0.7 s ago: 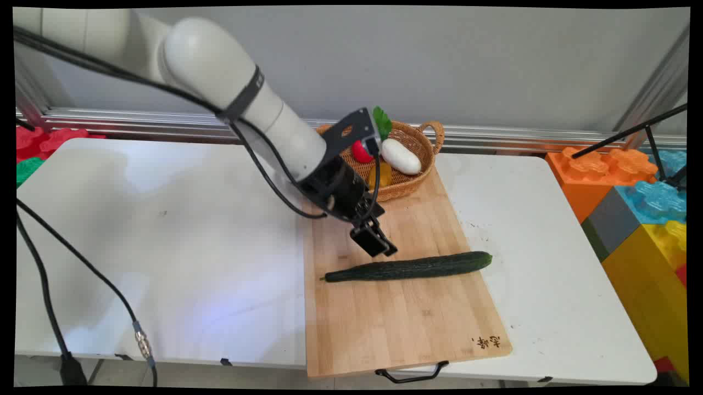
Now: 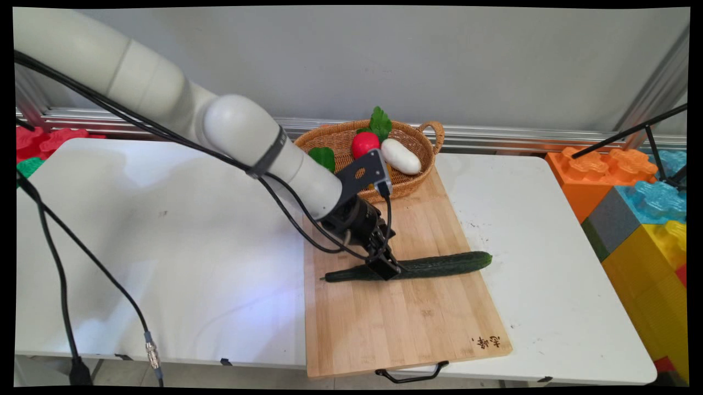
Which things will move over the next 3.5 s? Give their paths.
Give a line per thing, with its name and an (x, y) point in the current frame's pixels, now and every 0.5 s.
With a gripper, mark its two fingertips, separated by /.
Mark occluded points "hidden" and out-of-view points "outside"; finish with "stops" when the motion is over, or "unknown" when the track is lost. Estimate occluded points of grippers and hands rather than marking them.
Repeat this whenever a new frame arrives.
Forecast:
dark green cucumber: (409, 268) (409, 268) (409, 268) (421, 265) (443, 229) (444, 179) (422, 170) (400, 160)
black robot gripper: (390, 278)/(400, 269) (391, 282)/(400, 265) (392, 284)/(400, 263) (403, 275)/(408, 260) (424, 240)/(429, 225) (425, 190)/(430, 174) (406, 180)/(410, 165) (387, 169)/(391, 155)

